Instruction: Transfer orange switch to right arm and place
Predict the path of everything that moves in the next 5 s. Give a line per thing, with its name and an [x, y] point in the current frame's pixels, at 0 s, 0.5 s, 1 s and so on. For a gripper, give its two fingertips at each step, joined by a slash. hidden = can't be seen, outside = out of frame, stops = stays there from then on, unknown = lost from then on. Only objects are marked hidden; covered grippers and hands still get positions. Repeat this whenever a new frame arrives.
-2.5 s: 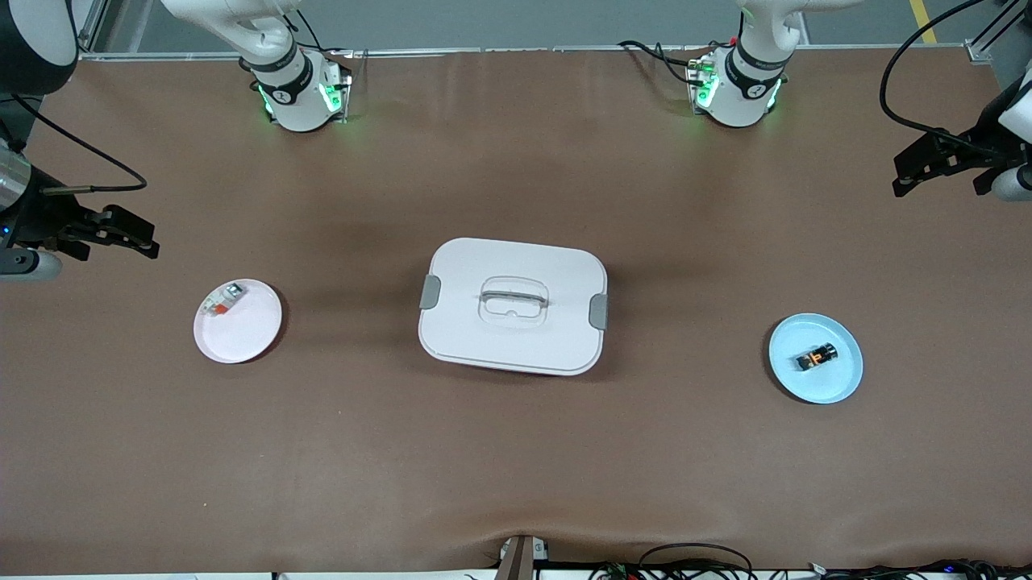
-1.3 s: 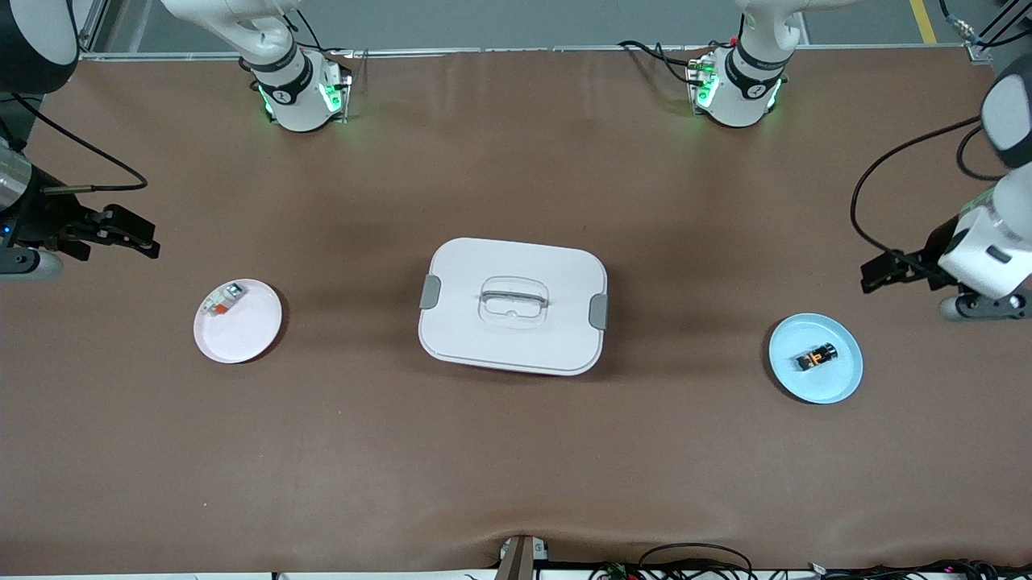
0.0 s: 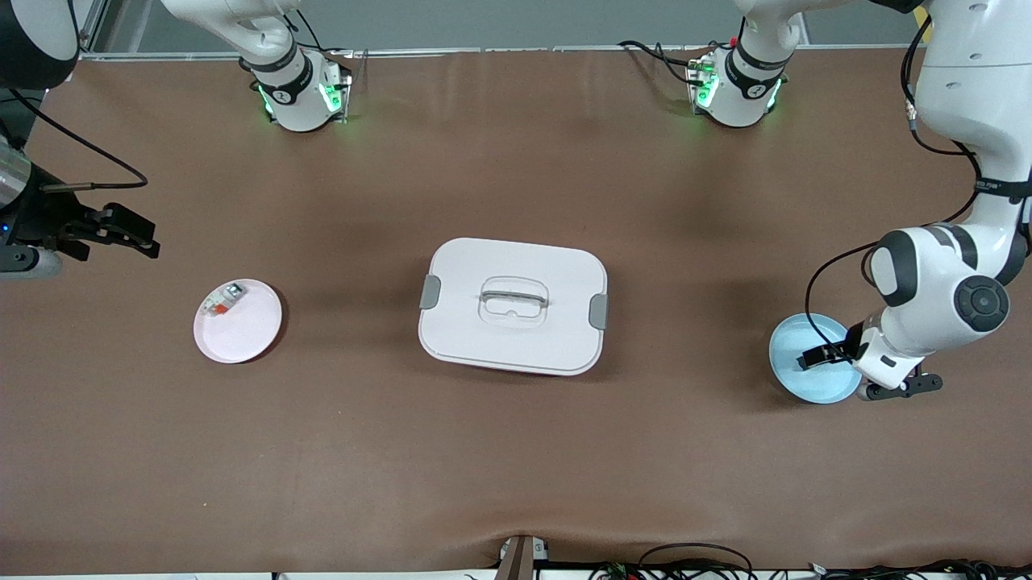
black and orange switch: [818, 356] [818, 356] [818, 356] [818, 356] [818, 356] [811, 353] [776, 339] [697, 322] [634, 297] [574, 271] [523, 250]
robot's left gripper: [810, 362]/[852, 354] [802, 362]/[843, 353] [798, 363]/[838, 353] [797, 365]/[836, 355] [798, 366]/[828, 358] [799, 361]/[831, 354] [768, 344]/[802, 332] [685, 325]/[713, 302] [582, 287]/[607, 260] [525, 258]/[548, 228] [510, 249]/[531, 216]
robot's right gripper: [91, 255]/[156, 252] [100, 254]/[165, 250] [163, 238]/[227, 235] [269, 205]/[331, 205] [346, 195]/[405, 190] [408, 201]/[463, 195] [442, 225]/[487, 222] [456, 235]/[492, 238] [471, 235]/[503, 239] stops

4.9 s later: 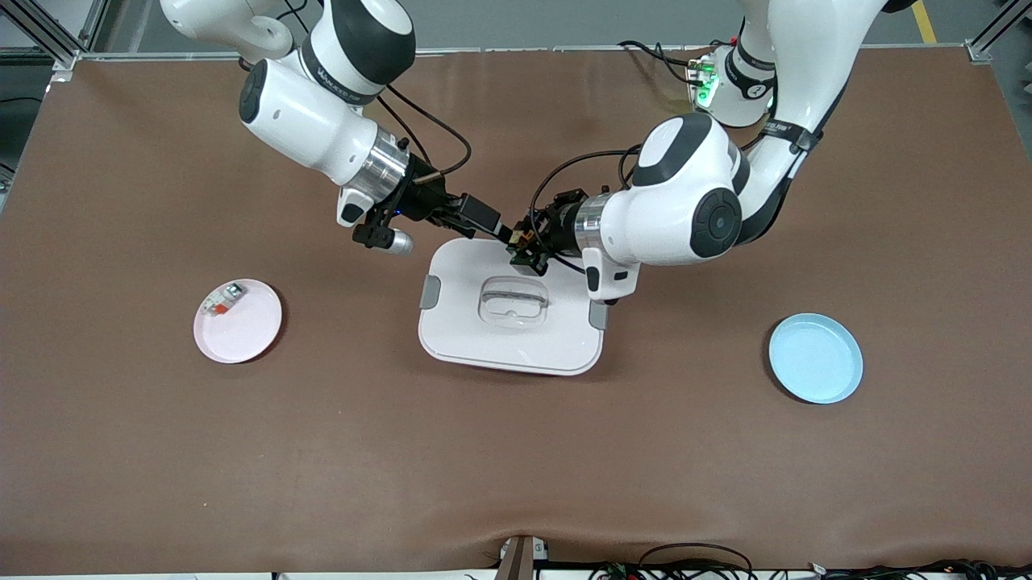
black and orange switch: [524, 250] [520, 250] [516, 249] [510, 245] [508, 245] [506, 246] [503, 246] [451, 246] [365, 260] [302, 287] [240, 314]
robot's left gripper: [511, 249]/[533, 217] [507, 258]/[526, 223] [504, 260]/[522, 225] [501, 257]/[519, 222] [500, 256]/[518, 222] [499, 257]/[518, 222] [511, 270]/[534, 223] [614, 309]/[640, 265] [738, 316]/[776, 274] [827, 302]/[883, 272] [912, 235]/[985, 226]
robot's right gripper: [476, 234]/[509, 238] [490, 226]/[524, 230] [496, 226]/[530, 231] [498, 230]/[533, 236] [511, 235]/[530, 238] [514, 235]/[530, 238] [511, 236]/[527, 238] [454, 232]/[474, 232] [353, 252]/[376, 244] [258, 291]/[276, 274] [207, 331]/[221, 310]

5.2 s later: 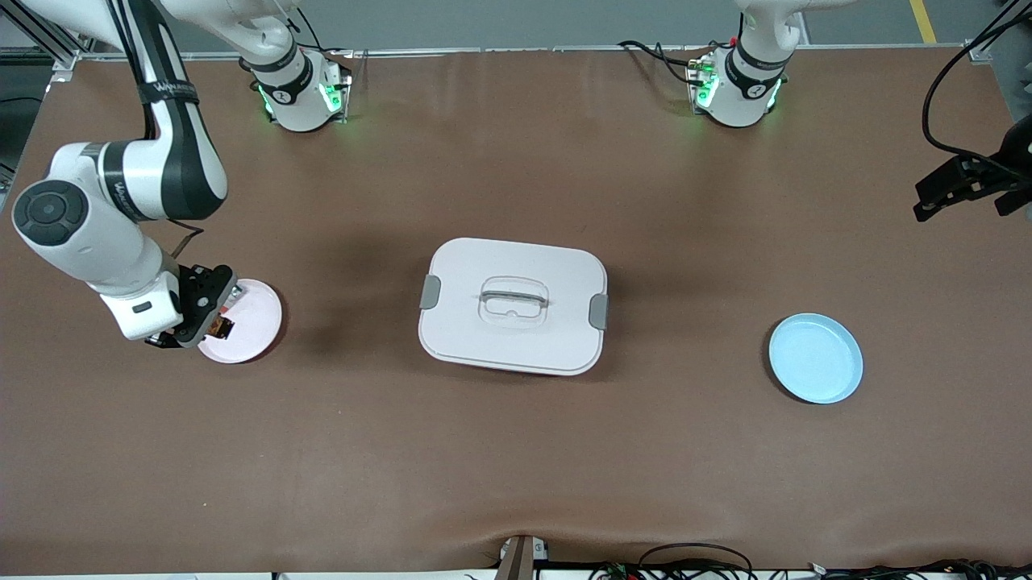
black and orange switch: [214, 325] [219, 325] [227, 325] [242, 321] [250, 319] stops
robot's left gripper: [920, 216]/[995, 210] [913, 197]/[988, 192] [890, 190]/[962, 188] stops
robot's right gripper: [200, 336]/[213, 316] [198, 344]/[209, 324] [213, 332]/[223, 314] [232, 330]/[240, 312] [241, 330]/[247, 313] [244, 331]/[250, 313] [238, 339]/[249, 301] [209, 332]/[239, 297] [203, 321]/[249, 309] [189, 325]/[238, 321] [126, 320]/[186, 318]

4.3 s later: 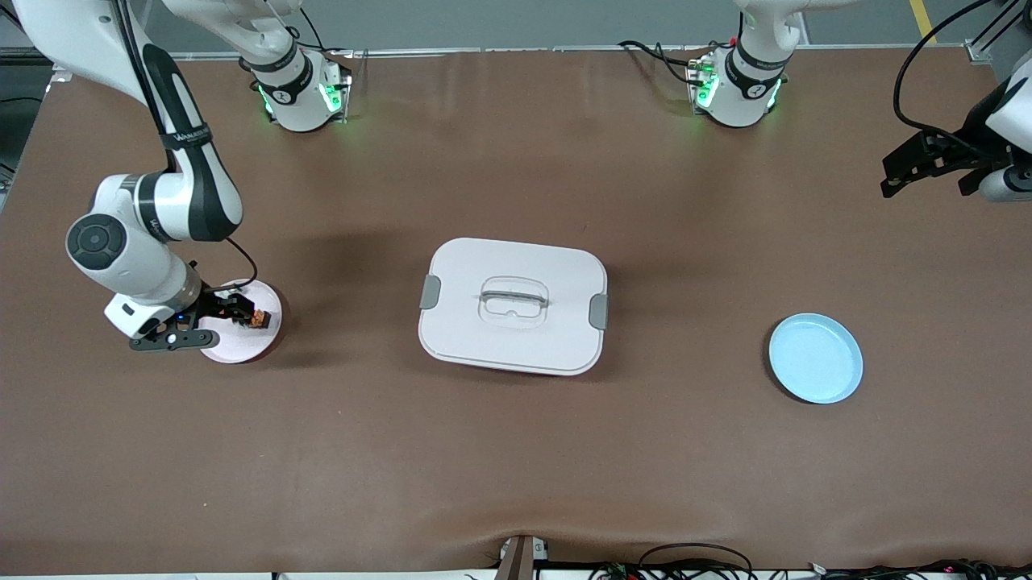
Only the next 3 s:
robot's right gripper: [198, 323]/[245, 319] [149, 322]/[205, 320] [87, 302]/[153, 301] [45, 268]/[117, 268] [28, 240]/[97, 241] [45, 225]/[114, 224] [40, 223]/[108, 223]

